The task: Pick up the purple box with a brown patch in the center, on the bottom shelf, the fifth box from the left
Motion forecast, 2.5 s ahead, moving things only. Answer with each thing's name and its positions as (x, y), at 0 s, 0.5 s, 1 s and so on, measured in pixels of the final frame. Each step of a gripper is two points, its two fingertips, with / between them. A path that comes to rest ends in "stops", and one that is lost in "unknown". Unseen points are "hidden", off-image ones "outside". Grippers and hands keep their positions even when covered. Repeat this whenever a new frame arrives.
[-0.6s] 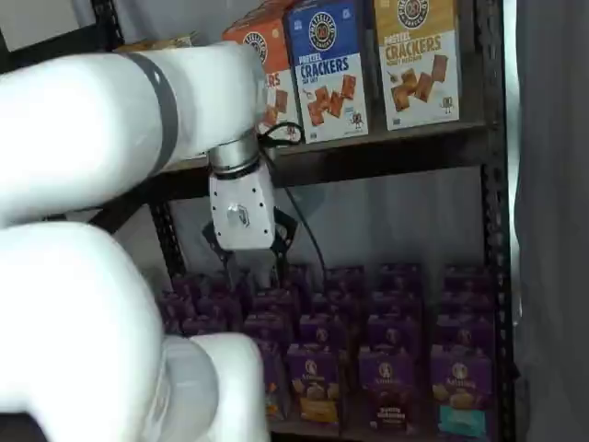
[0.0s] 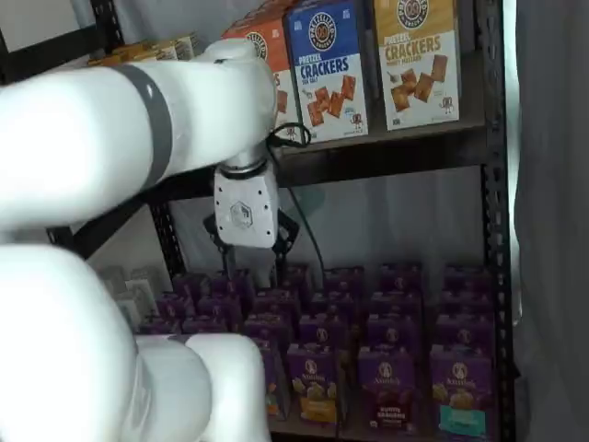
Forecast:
gripper: (235, 270)/(280, 276) (249, 293)/(294, 296) (264, 310)/(307, 311) (278, 322)/(319, 324) (288, 337)/(328, 339) (293, 350)/(329, 353)

